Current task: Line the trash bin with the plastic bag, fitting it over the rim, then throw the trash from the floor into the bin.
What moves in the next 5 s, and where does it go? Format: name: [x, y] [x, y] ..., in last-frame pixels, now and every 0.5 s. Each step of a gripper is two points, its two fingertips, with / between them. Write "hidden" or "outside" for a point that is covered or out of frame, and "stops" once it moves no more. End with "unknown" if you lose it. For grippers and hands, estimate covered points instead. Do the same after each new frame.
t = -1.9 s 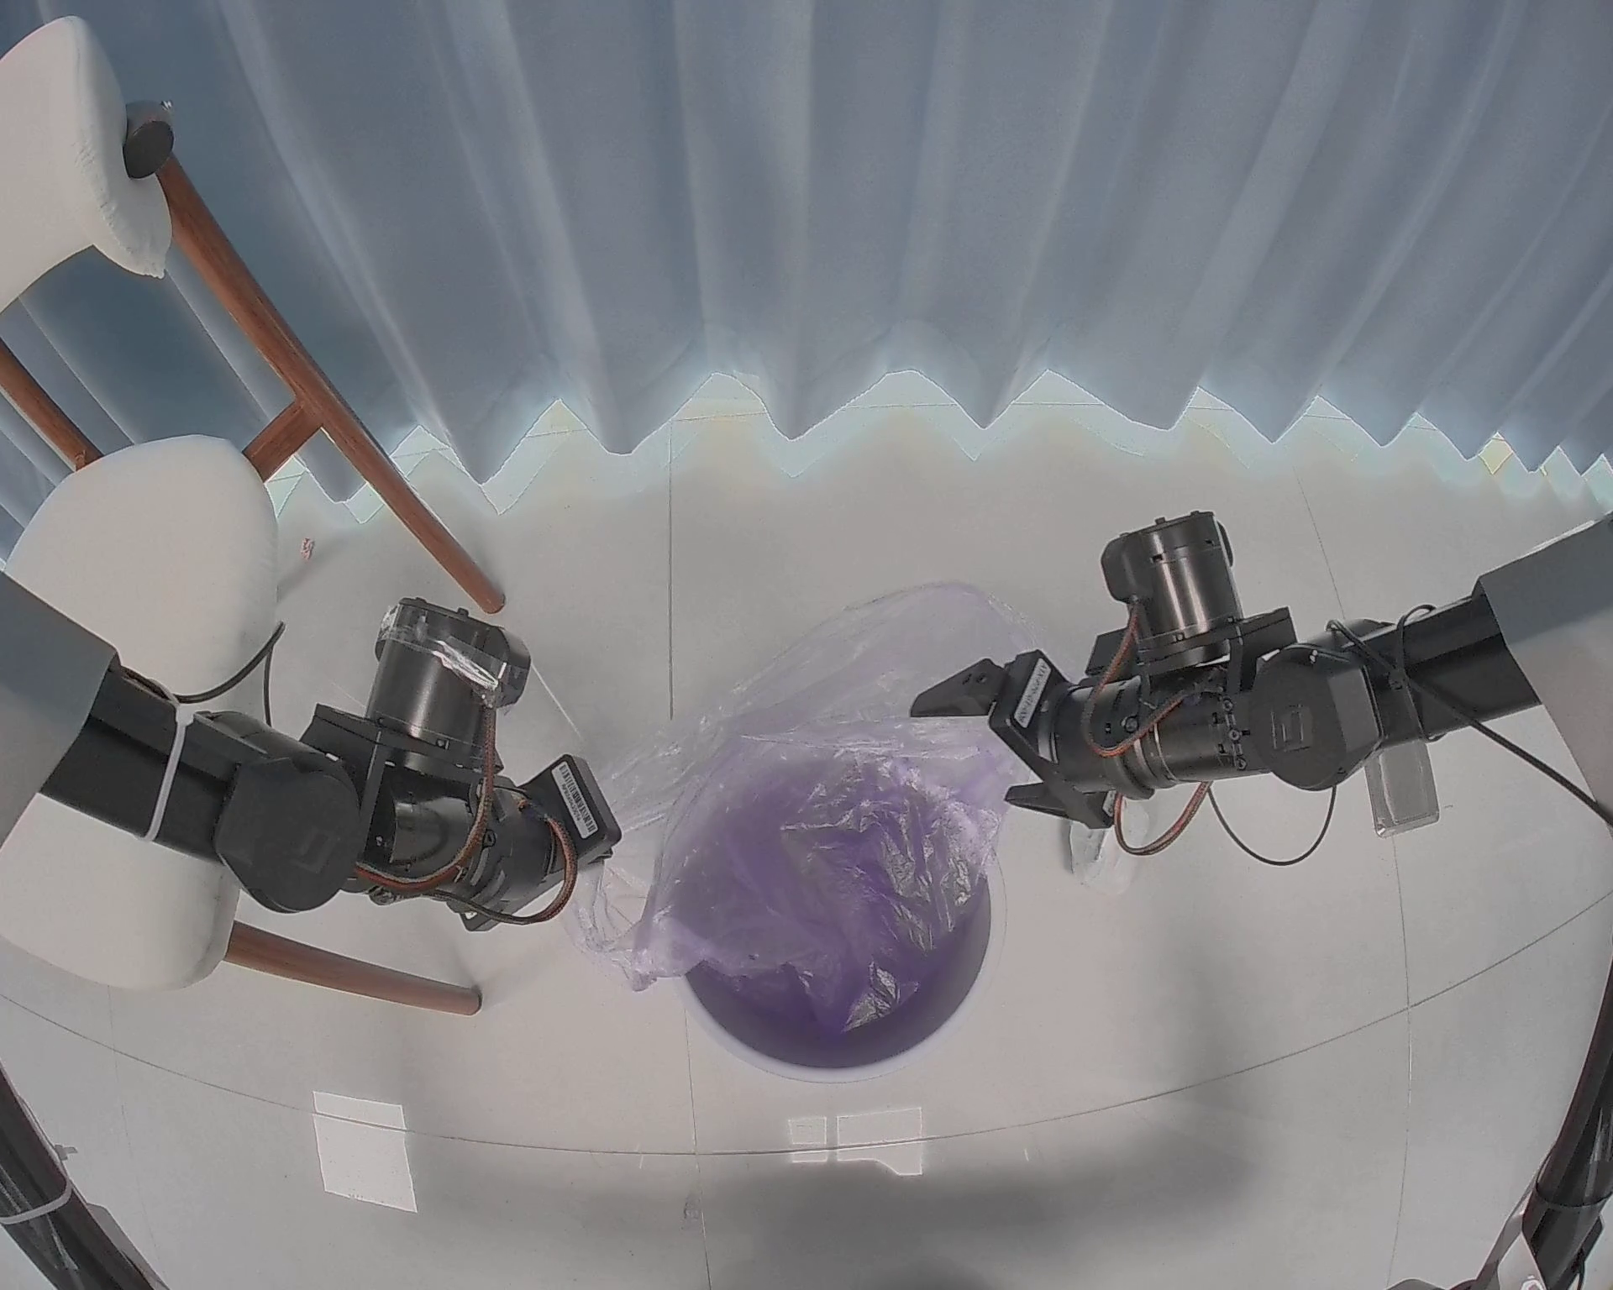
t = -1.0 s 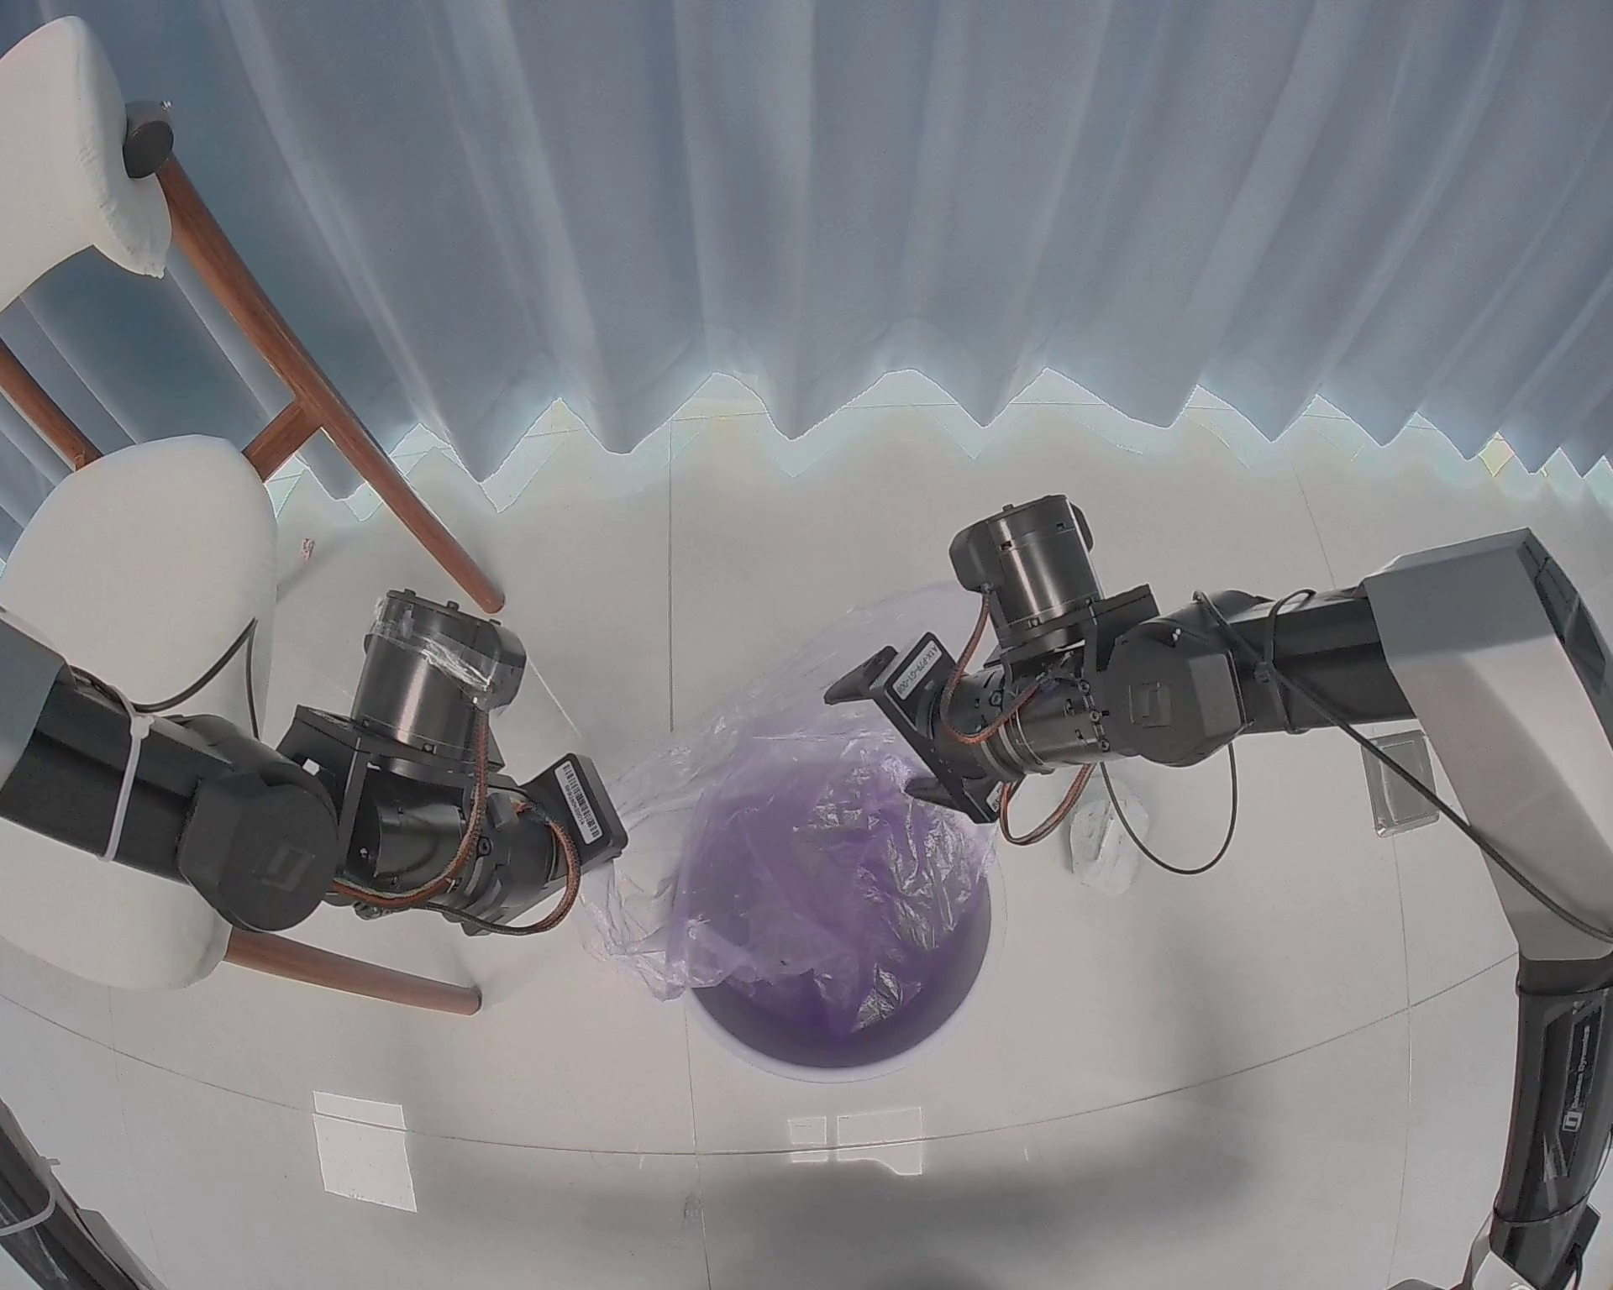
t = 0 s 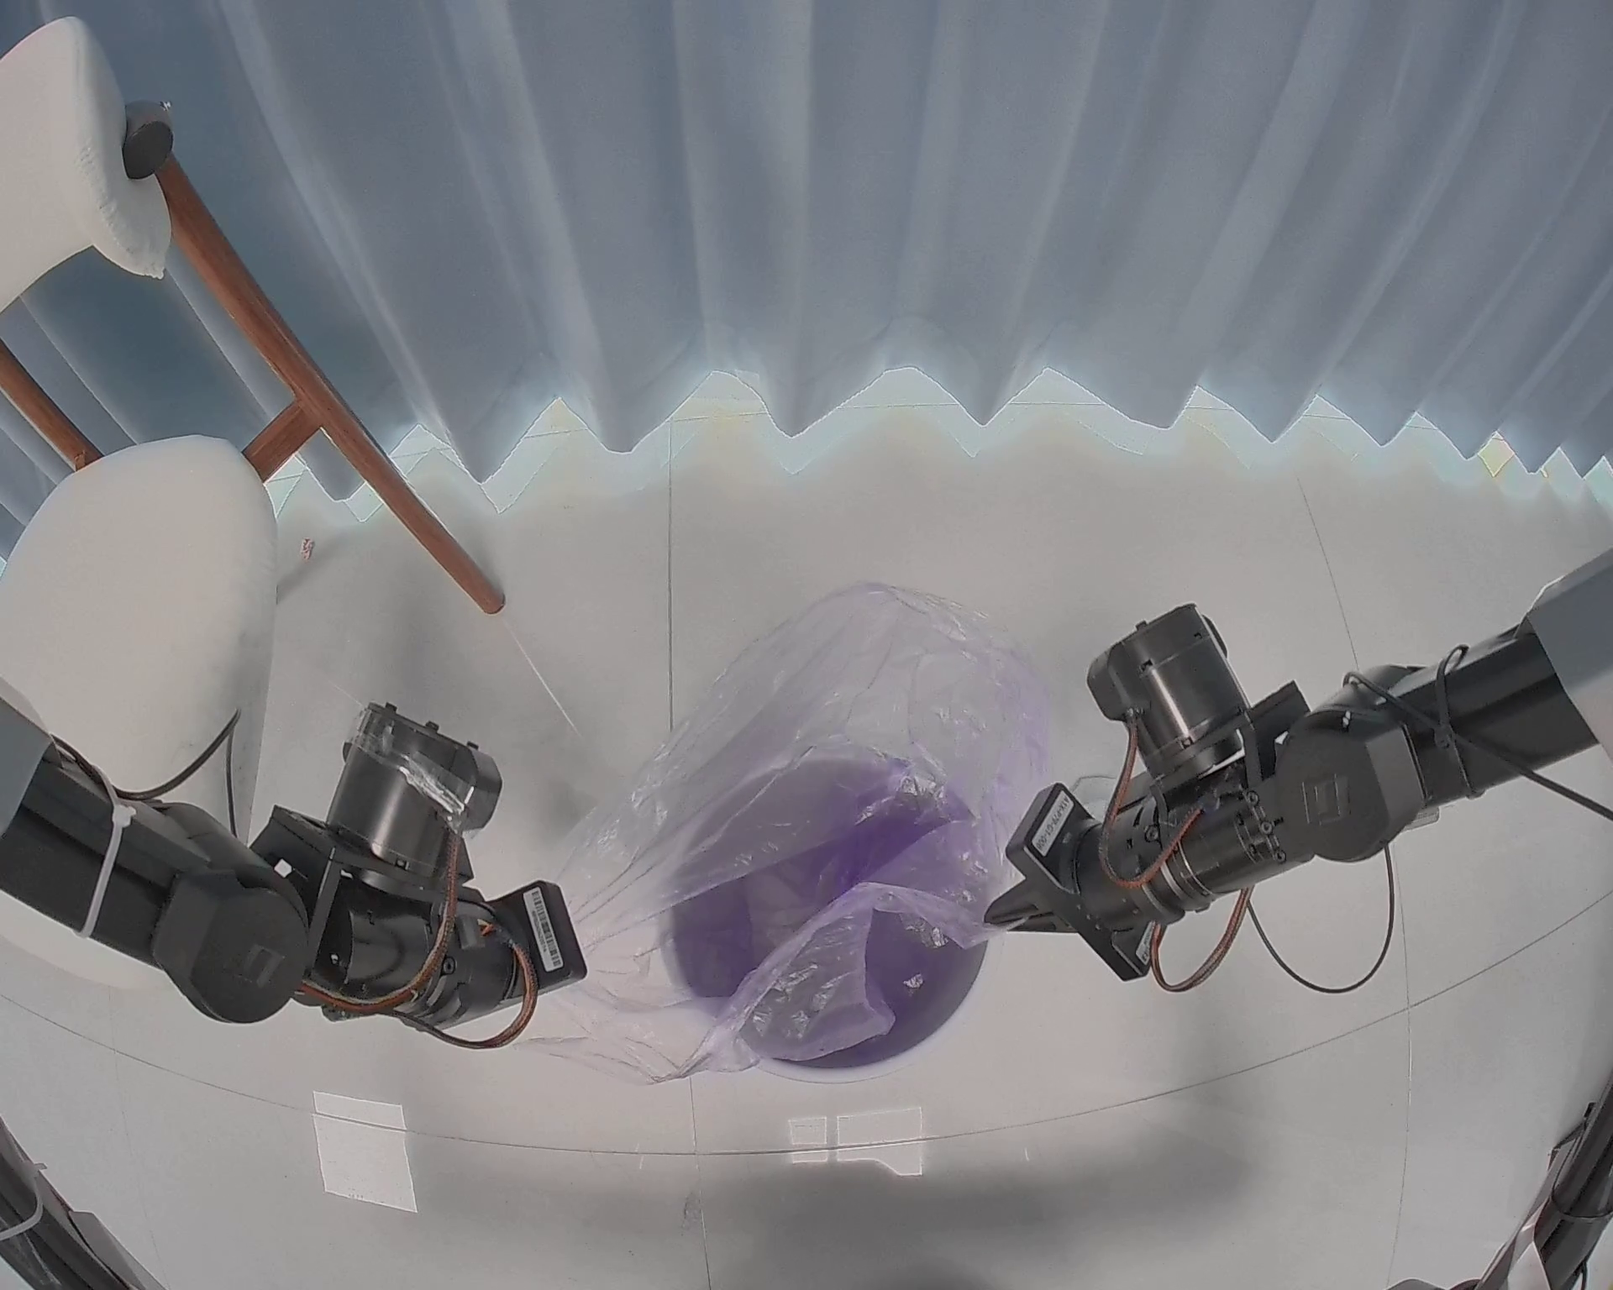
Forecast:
purple plastic bag: [806, 849] [816, 899] [824, 932] [819, 983] [822, 1003] [827, 952] [827, 932] stops
robot's left gripper: [565, 968]/[571, 966] [556, 1047]/[562, 1045] [572, 1076]/[578, 1075] [550, 1109]/[557, 1110] [556, 1113]/[562, 1115] [568, 1039]/[574, 1040] [559, 983]/[639, 989] [503, 1009]/[626, 1030] [535, 933]/[665, 958] [568, 863]/[699, 886] [643, 874]/[656, 876]
robot's right gripper: [996, 921]/[1002, 927] [1075, 961]/[1081, 965] [1087, 1007]/[1094, 1010] [1076, 1052]/[1083, 1054] [1089, 1083]/[1095, 1084] [1074, 1006]/[1080, 1008] [1052, 974]/[1125, 993] [1054, 1000]/[1162, 996] [1019, 899]/[1126, 858] [956, 953]/[1064, 890] [988, 920]/[1026, 901]

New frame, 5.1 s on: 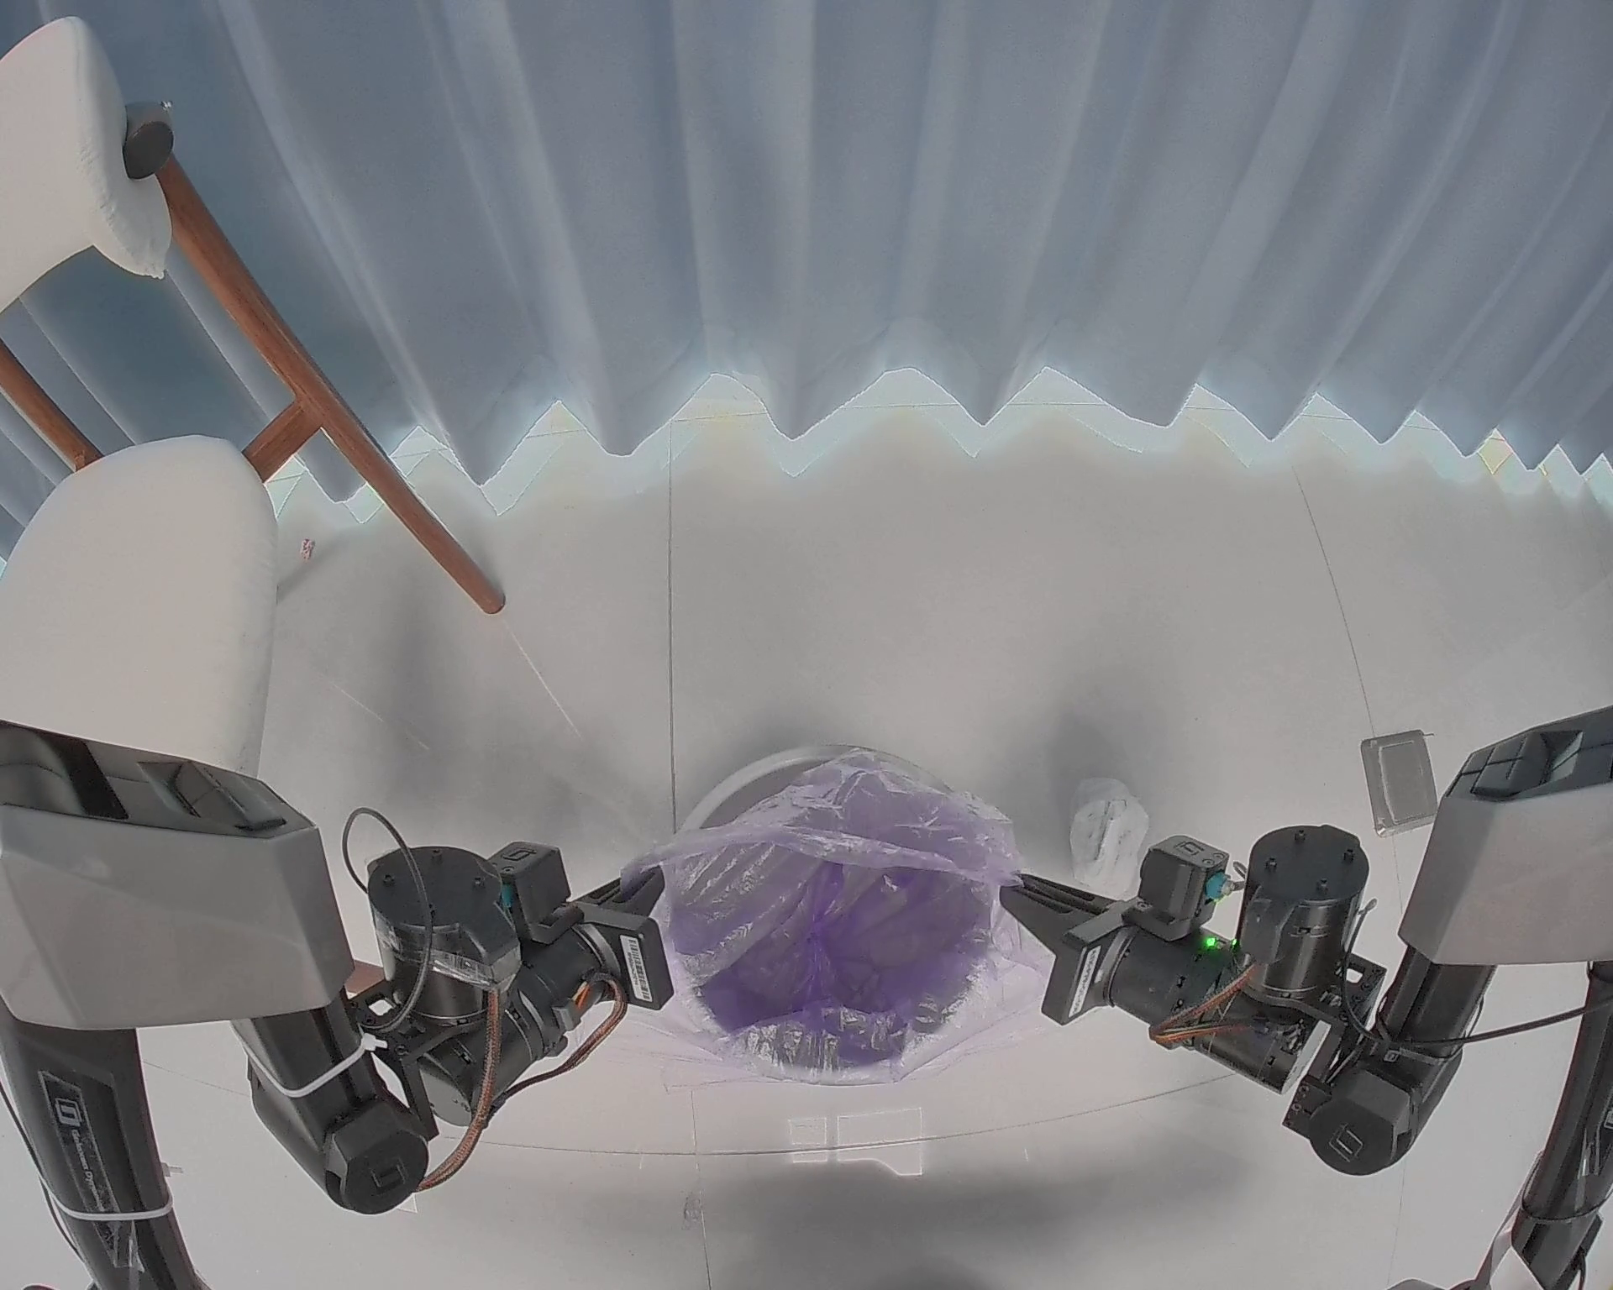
purple plastic bag: [829, 922] [832, 901] [829, 880] [827, 859] [827, 867] [826, 877] stops
robot's left gripper: [651, 875]/[658, 876] [680, 836]/[685, 836] [676, 797]/[680, 795] [680, 724]/[683, 719] [685, 727]/[688, 723] [680, 775]/[682, 771] [658, 799]/[660, 794] [617, 806]/[647, 713] [597, 883]/[632, 790] [595, 937]/[633, 852] [601, 918]/[637, 834]
robot's right gripper: [1010, 895]/[1020, 891] [1037, 804]/[1041, 805] [1005, 766]/[1007, 770] [1031, 690]/[1034, 695] [1020, 681]/[1023, 686] [1014, 727]/[1017, 732] [1007, 768]/[1011, 772] [1011, 694]/[1057, 786] [1061, 777]/[1108, 862] [1016, 829]/[1068, 902] [1029, 873]/[1032, 877]

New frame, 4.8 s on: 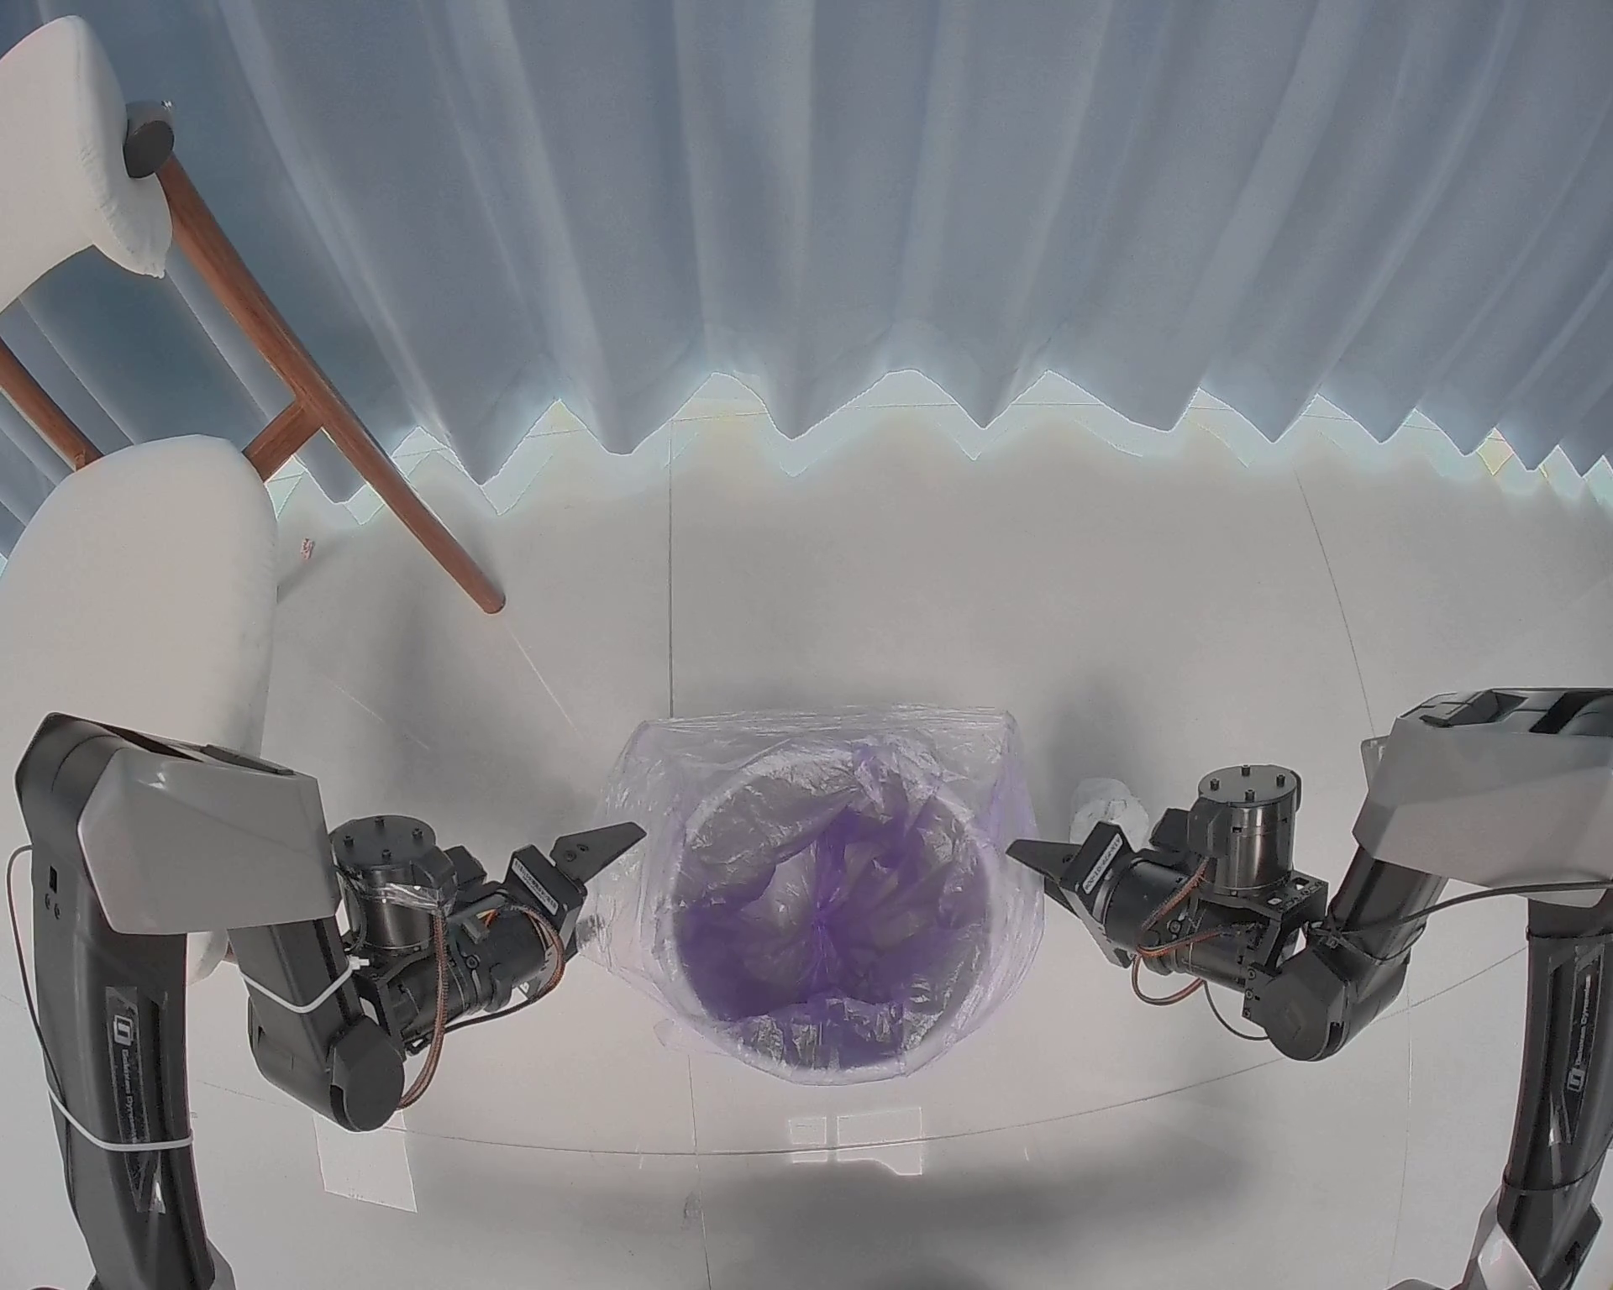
purple plastic bag: [819, 884] [824, 889] [829, 894] [834, 905] [832, 907] [829, 907] [825, 816] [822, 742] stops
round white trash bin: [832, 912] [832, 912] [832, 912] [832, 912] [832, 912] [832, 912] [830, 815] [829, 737] [829, 732] stops
robot's left gripper: [602, 919]/[639, 835] [609, 904]/[637, 839] [631, 893]/[634, 890] [622, 921]/[627, 919] [600, 936]/[654, 918] [514, 941]/[604, 907] [473, 958]/[555, 920] [543, 1013]/[617, 954] [653, 949]/[707, 863] [655, 940]/[697, 850] [661, 963]/[710, 875]
robot's right gripper: [1016, 855]/[1038, 883] [1029, 879]/[1032, 883] [1037, 880]/[1040, 883] [1053, 901]/[1057, 904] [1031, 908]/[1079, 934] [1078, 877]/[1146, 940] [1173, 893]/[1238, 965] [1327, 838]/[1372, 926] [1389, 810]/[1428, 907] [1402, 806]/[1438, 904] [1403, 810]/[1439, 909]

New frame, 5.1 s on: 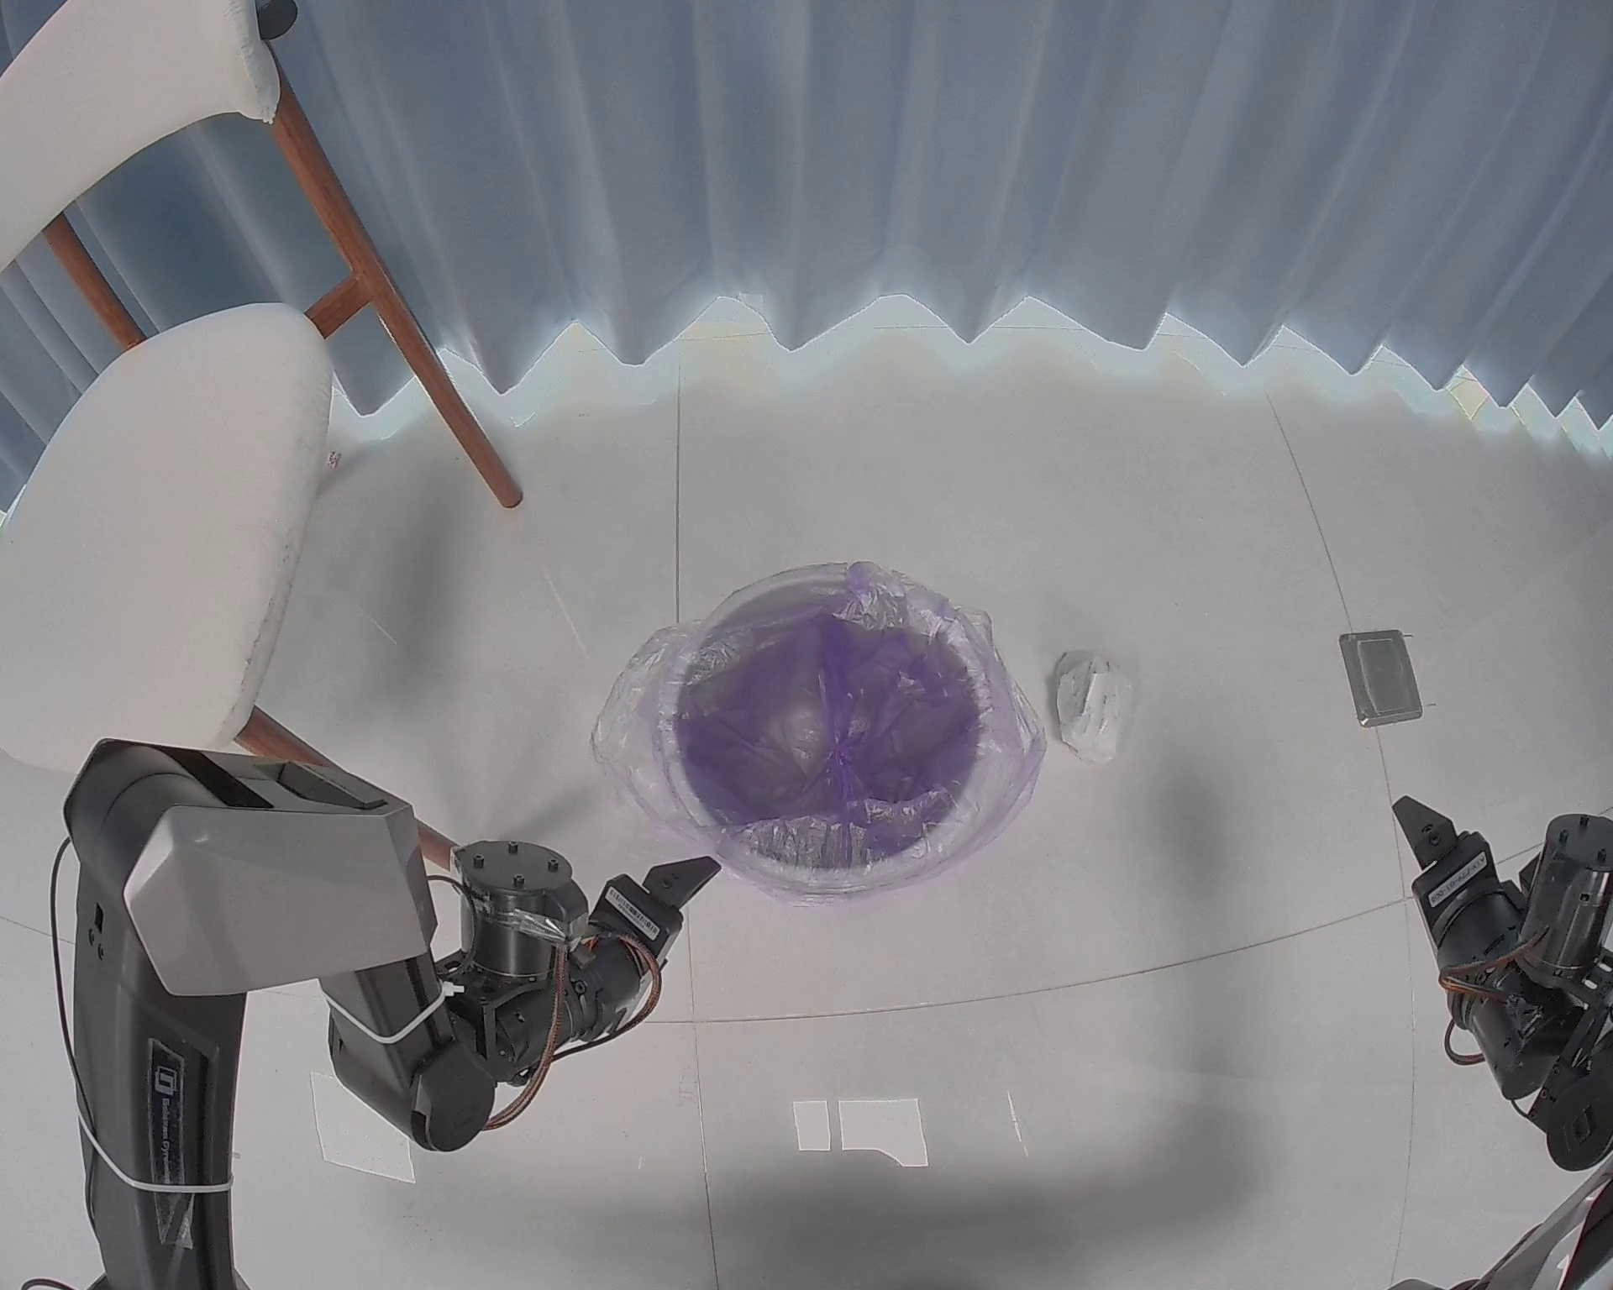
robot's left gripper: [663, 957]/[714, 869] [665, 943]/[727, 862] [667, 941]/[742, 867] [653, 949]/[745, 893] [626, 939]/[721, 878] [451, 868]/[533, 780] [373, 835]/[442, 736] [360, 837]/[428, 739] [346, 833]/[411, 733] [330, 834]/[393, 732] [325, 837]/[394, 743]
robot's right gripper: [1402, 812]/[1439, 911] [1403, 812]/[1440, 911] [1400, 815]/[1439, 913] [1343, 857]/[1392, 942] [1158, 898]/[1229, 941] [999, 939]/[1080, 937] [936, 908]/[1016, 902] [918, 866]/[997, 865] [908, 863]/[989, 866] [899, 904]/[981, 918] [913, 891]/[998, 931]

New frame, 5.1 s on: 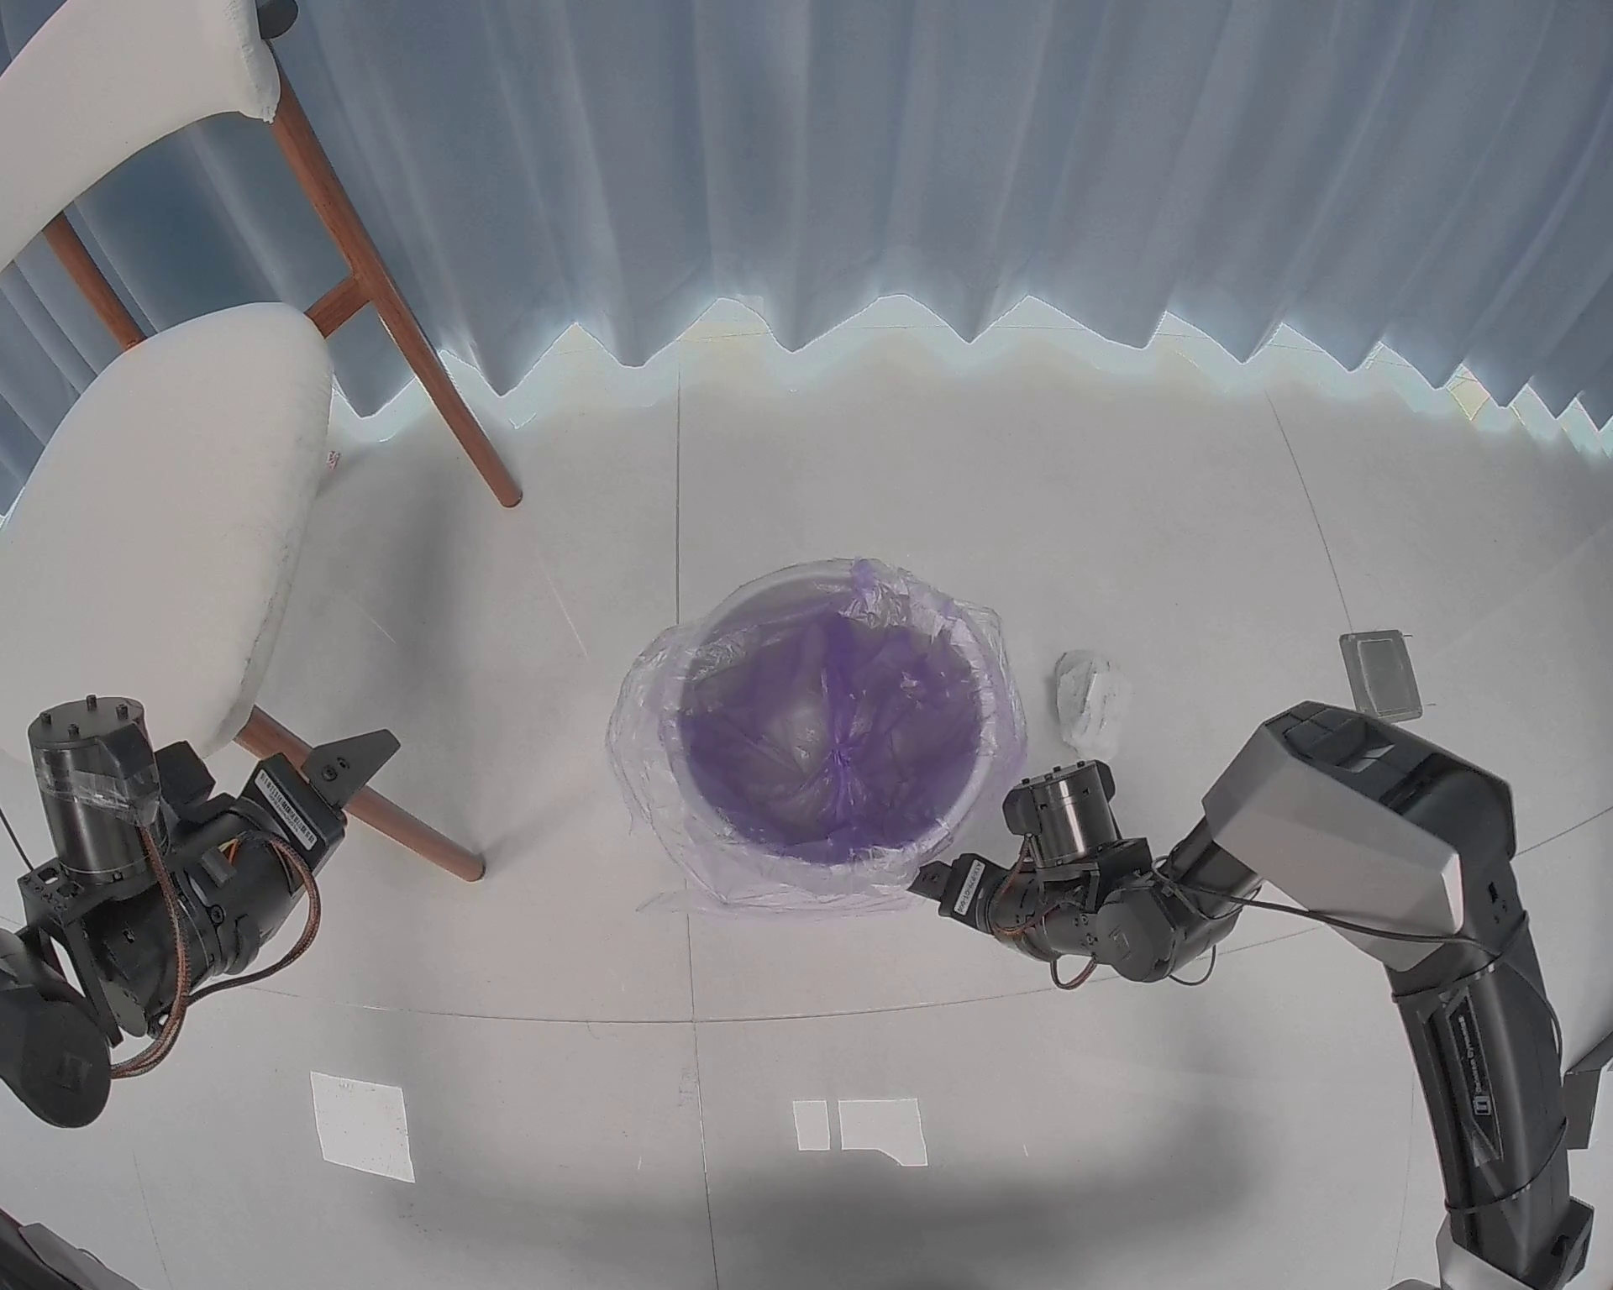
purple plastic bag: [817, 738] [817, 738] [817, 738] [817, 754] [817, 775] [817, 781] [817, 781] [798, 795] [816, 827] [849, 869] [882, 912]
round white trash bin: [829, 721] [829, 721] [829, 721] [829, 739] [829, 761] [829, 768] [829, 768] [823, 789] [838, 822] [865, 869] [895, 920]
robot's left gripper: [325, 838]/[393, 744] [323, 839]/[392, 746] [283, 879]/[358, 805] [269, 887]/[336, 823] [290, 869]/[362, 818] [301, 817]/[376, 759] [294, 814]/[375, 765] [289, 842]/[370, 796] [278, 856]/[358, 812] [257, 857]/[338, 819] [255, 857]/[336, 819]
robot's right gripper: [909, 886]/[995, 926] [996, 976]/[1096, 1010] [1208, 800]/[1283, 858] [1167, 795]/[1239, 869] [1063, 788]/[1148, 857] [942, 833]/[1043, 890] [883, 815]/[977, 892] [938, 868]/[950, 877] [977, 811]/[992, 811] [930, 785]/[941, 777] [932, 790]/[939, 777]

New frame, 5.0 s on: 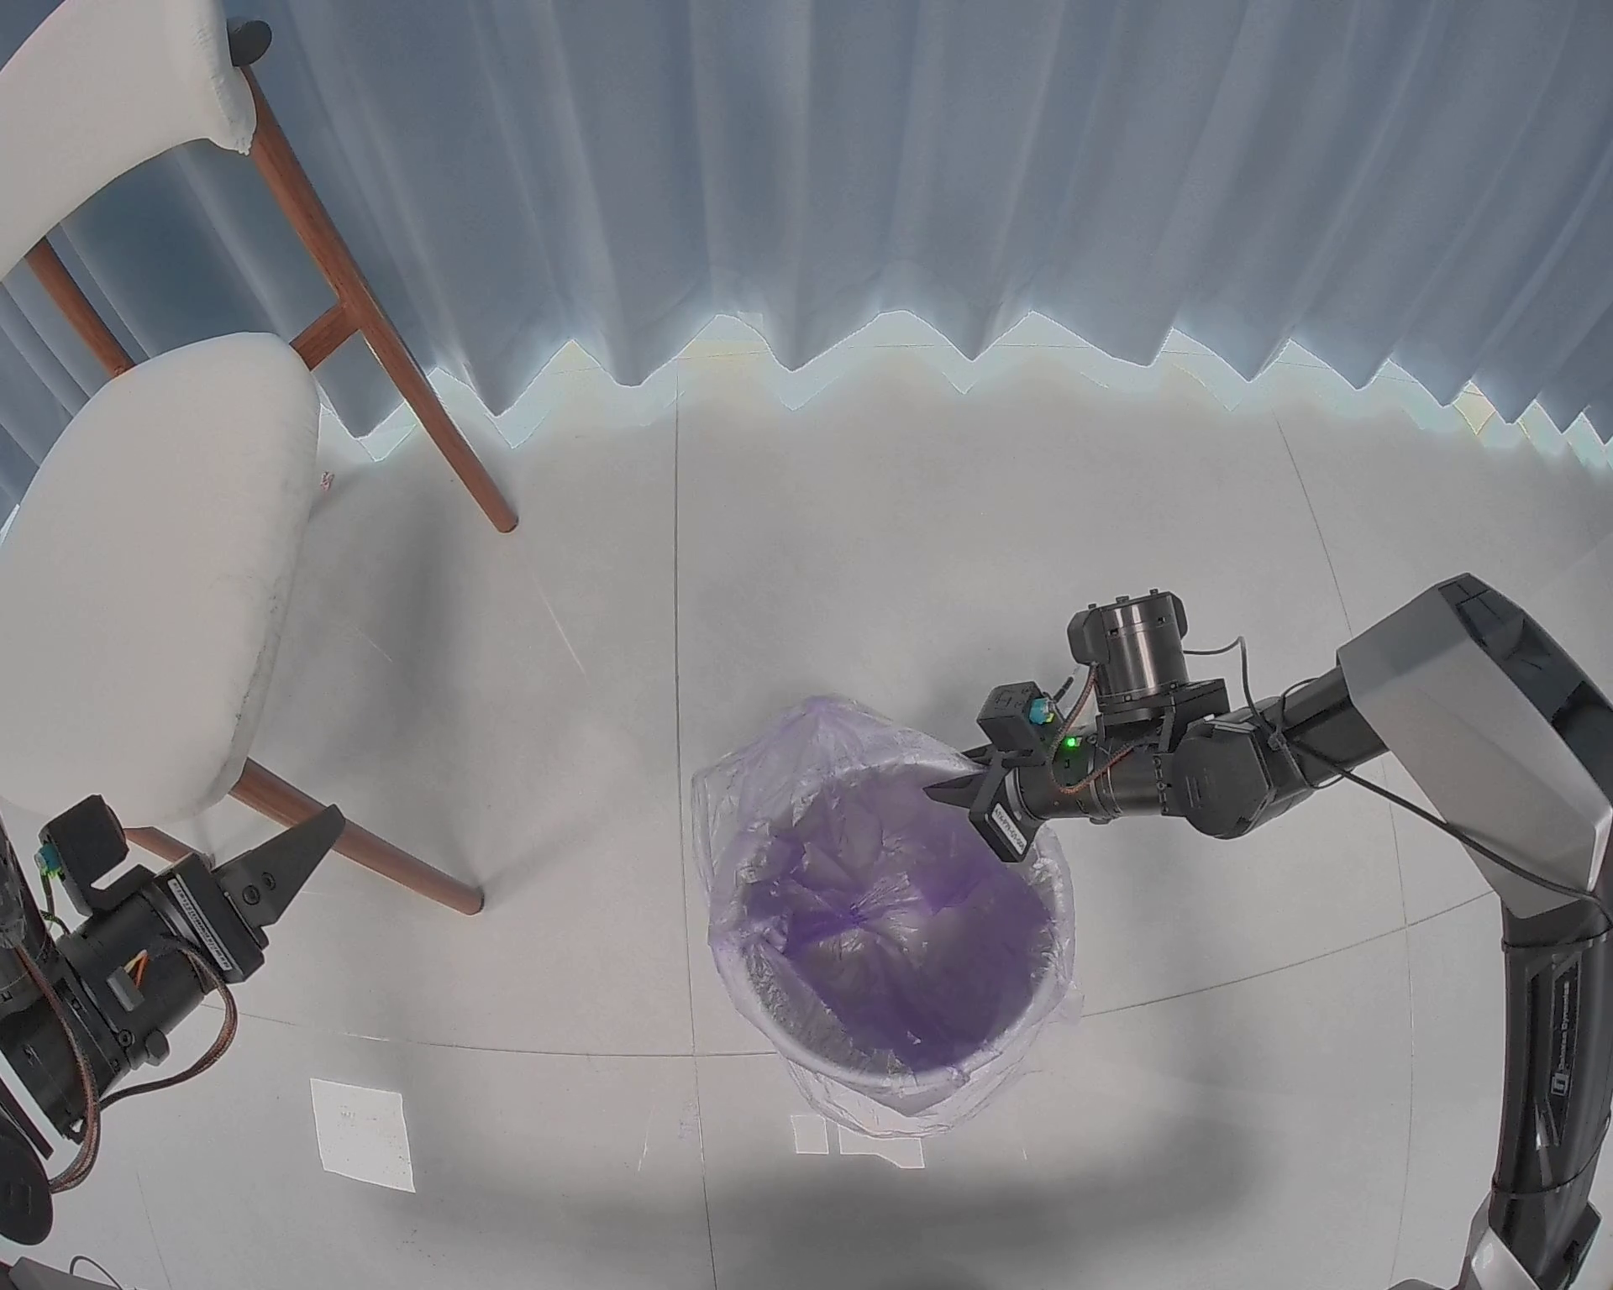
robot's left gripper: [255, 857]/[336, 819] [261, 863]/[342, 827] [265, 894]/[347, 862] [283, 906]/[366, 881] [328, 929]/[418, 912] [410, 968]/[512, 962] [462, 947]/[567, 937] [511, 924]/[612, 914] [542, 962]/[642, 952] [565, 968]/[665, 960] [578, 960]/[679, 949]
robot's right gripper: [932, 790]/[939, 777] [911, 770]/[919, 756] [883, 819]/[938, 724] [916, 783]/[984, 694] [1013, 798]/[1089, 713] [1099, 864]/[1180, 782] [1151, 887]/[1231, 801] [1200, 905]/[1282, 822] [1253, 939]/[1336, 849] [1312, 954]/[1397, 866] [1354, 937]/[1437, 858]

